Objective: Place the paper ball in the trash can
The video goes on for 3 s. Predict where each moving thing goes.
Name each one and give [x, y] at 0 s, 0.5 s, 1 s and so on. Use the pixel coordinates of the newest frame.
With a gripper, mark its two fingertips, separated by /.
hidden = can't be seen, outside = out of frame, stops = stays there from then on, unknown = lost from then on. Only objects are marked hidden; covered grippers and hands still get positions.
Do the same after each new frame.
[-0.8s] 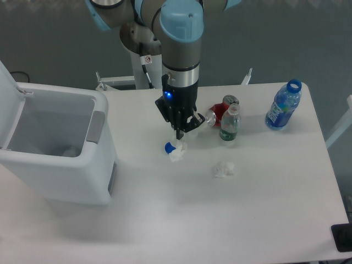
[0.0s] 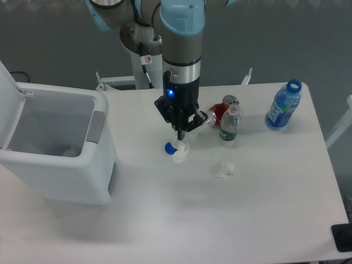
white crumpled paper ball: [180, 151] [169, 145] [137, 122] [88, 115] [59, 125] [57, 144] hidden
gripper: [182, 138]/[182, 138] [169, 132]/[169, 132] [135, 112]/[135, 112] [89, 103]/[89, 103] [52, 99]/[51, 99] [64, 104]/[37, 89] [93, 105]/[59, 90]

